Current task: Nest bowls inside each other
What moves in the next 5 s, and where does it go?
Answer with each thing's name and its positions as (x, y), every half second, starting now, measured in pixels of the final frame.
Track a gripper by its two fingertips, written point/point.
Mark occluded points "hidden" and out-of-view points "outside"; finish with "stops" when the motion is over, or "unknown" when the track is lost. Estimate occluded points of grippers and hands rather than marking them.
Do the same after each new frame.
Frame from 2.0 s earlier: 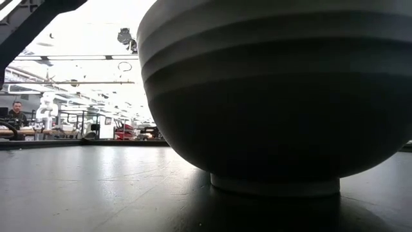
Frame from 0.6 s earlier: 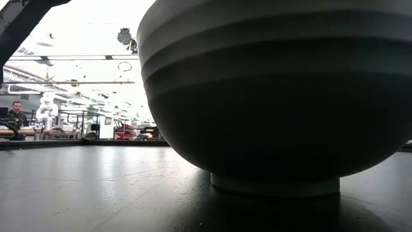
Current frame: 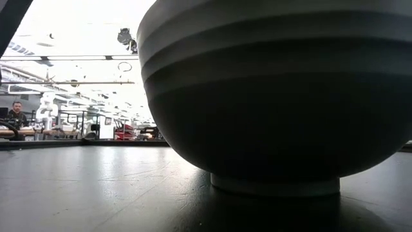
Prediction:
left gripper: outside outside (149, 7)/(144, 0) (127, 23)/(118, 10) (108, 35)/(96, 17) (109, 32)/(97, 13) (109, 30)/(97, 9) (109, 28)/(96, 7) (109, 26)/(96, 5) (107, 25)/(91, 3) (106, 23)/(88, 0)

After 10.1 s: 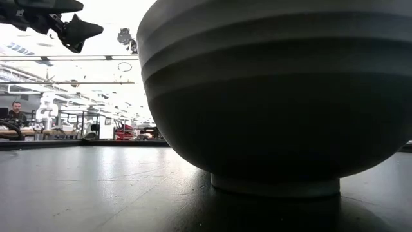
left gripper: (103, 29)/(84, 6) (102, 30)/(83, 7) (101, 37)/(81, 16) (101, 36)/(80, 16) (100, 35)/(79, 15) (99, 35)/(75, 14) (102, 27)/(80, 5) (108, 29)/(91, 7) (126, 33)/(119, 12) (158, 26)/(155, 8) (187, 31)/(187, 13)

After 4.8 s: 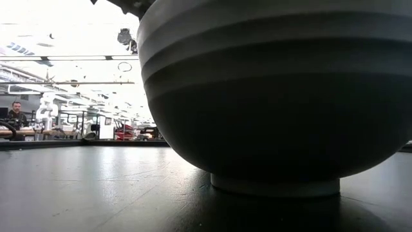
left gripper: (177, 31)/(176, 14) (187, 34)/(187, 16) (190, 39)/(190, 23) (192, 40)/(192, 23) (193, 34)/(195, 14) (191, 27)/(196, 4) (191, 26)/(200, 0) (177, 46)/(189, 16) (160, 62)/(176, 24) (157, 67)/(180, 25) (161, 71)/(190, 29)

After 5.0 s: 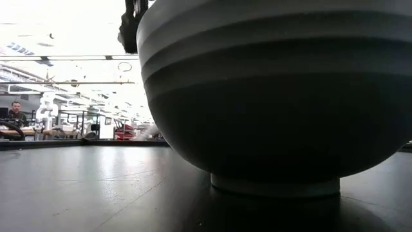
gray ribbed bowl: (283, 81) (283, 81) (225, 71) hidden hidden hidden (207, 4) (213, 11) (223, 22) (226, 27) (225, 27)
left gripper: (161, 71)/(190, 29) (161, 93)/(190, 52) outside outside outside outside outside outside (203, 16)/(200, 8) outside outside
right gripper: outside outside (316, 65)/(323, 57) (316, 65)/(323, 57) (316, 65)/(323, 57) (316, 67)/(322, 59) (315, 76)/(321, 68) (314, 81)/(320, 74) stops

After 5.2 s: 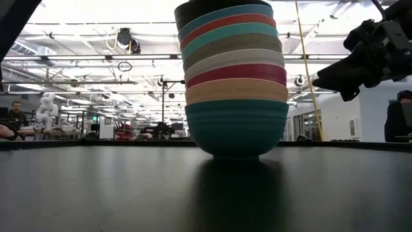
left gripper: outside outside outside outside (87, 16)/(79, 6) (75, 37)/(68, 27) (69, 61)/(66, 53) (88, 69)/(84, 56) (105, 76)/(98, 64) (112, 87)/(104, 84) (116, 89)/(107, 92)
right gripper: (312, 82)/(317, 74) (313, 80)/(318, 72) (313, 63)/(318, 54) (313, 57)/(318, 47) (312, 60)/(318, 49) (312, 61)/(318, 50) (311, 62)/(317, 52) (310, 70)/(315, 61) (308, 73)/(314, 64) (307, 68)/(312, 59) (305, 60)/(311, 51)

